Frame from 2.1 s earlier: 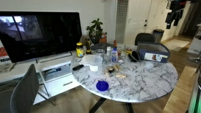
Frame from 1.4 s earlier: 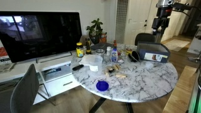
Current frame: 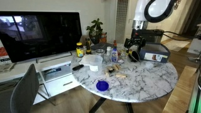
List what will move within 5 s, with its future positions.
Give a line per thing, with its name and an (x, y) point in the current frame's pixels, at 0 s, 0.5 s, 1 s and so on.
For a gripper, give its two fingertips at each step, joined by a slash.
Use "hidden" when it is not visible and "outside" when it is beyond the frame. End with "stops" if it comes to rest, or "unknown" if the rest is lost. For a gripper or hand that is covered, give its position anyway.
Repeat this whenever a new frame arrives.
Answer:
gripper: (138, 52)/(128, 53) (135, 54)/(126, 56) (130, 60)/(121, 62) (126, 63)/(118, 65) (123, 66)/(118, 67) (122, 66)/(117, 67) (122, 66)/(116, 67) (122, 66)/(117, 66) stops

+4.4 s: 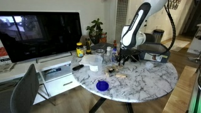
wooden block: (120, 67) (120, 67) (121, 67) (121, 66) (121, 65) (117, 61) (114, 56) (108, 54) (100, 54) (99, 60) (98, 66)
gripper: (123, 65)/(119, 65) (123, 65)/(118, 66) (123, 66)/(119, 66) (124, 67)/(121, 67) (122, 65)/(120, 66) (118, 57)/(116, 58) (119, 56)/(117, 58) (112, 54)/(111, 55) (105, 54)/(104, 56) (99, 58)/(98, 60) (98, 55)/(96, 60)

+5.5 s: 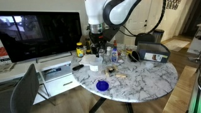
wooden block: (121, 76) (121, 76) (121, 76) (121, 76) (121, 76) (121, 76) (121, 76) (121, 75) (116, 70) (103, 58) (101, 55)
gripper: (103, 49)/(98, 57) (116, 51)/(112, 59) (122, 57)/(119, 65) (122, 59)/(120, 67) (124, 67)/(124, 75) (121, 68)/(121, 76) (119, 70)/(119, 77) (118, 74)/(118, 77) (113, 70)/(113, 73) (100, 52)/(99, 55) (97, 48)/(97, 50)

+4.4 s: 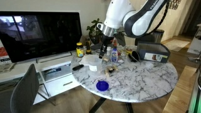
wooden block: (104, 58) (102, 55) (99, 54) (98, 56) (96, 60) (96, 67) (96, 72) stops
gripper: (101, 56)/(100, 58) (98, 47)/(97, 49) (98, 53)/(97, 55) (95, 54)/(94, 56) (94, 56)/(93, 57) (94, 56)/(92, 60) (99, 49)/(97, 56) (111, 48)/(107, 54) (122, 54)/(116, 57) (124, 55)/(117, 59) (123, 58)/(116, 61)

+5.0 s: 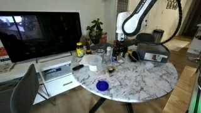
wooden block: (115, 67) (115, 67) (115, 67) (114, 67) (112, 66) (110, 64) (106, 60) (101, 56) (98, 55) (93, 56) (95, 69)
gripper: (123, 58)/(116, 61) (121, 61)/(114, 64) (121, 63)/(113, 65) (118, 66)/(113, 67) (115, 67)/(113, 67) (109, 62)/(107, 63) (104, 49)/(102, 50) (100, 51)/(98, 52) (97, 52)/(94, 53) (92, 54)/(90, 55) (92, 54)/(87, 55)

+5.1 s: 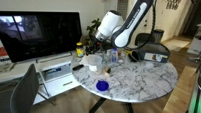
gripper: (92, 54)/(87, 55) (101, 50)/(93, 52) (116, 54)/(108, 58) (119, 60)/(112, 65) (116, 66)/(109, 70) (110, 70)/(103, 74) (107, 71)/(102, 74) (107, 72)/(103, 75) (110, 73)/(107, 76) (111, 71)/(106, 75) (110, 71)/(104, 75)

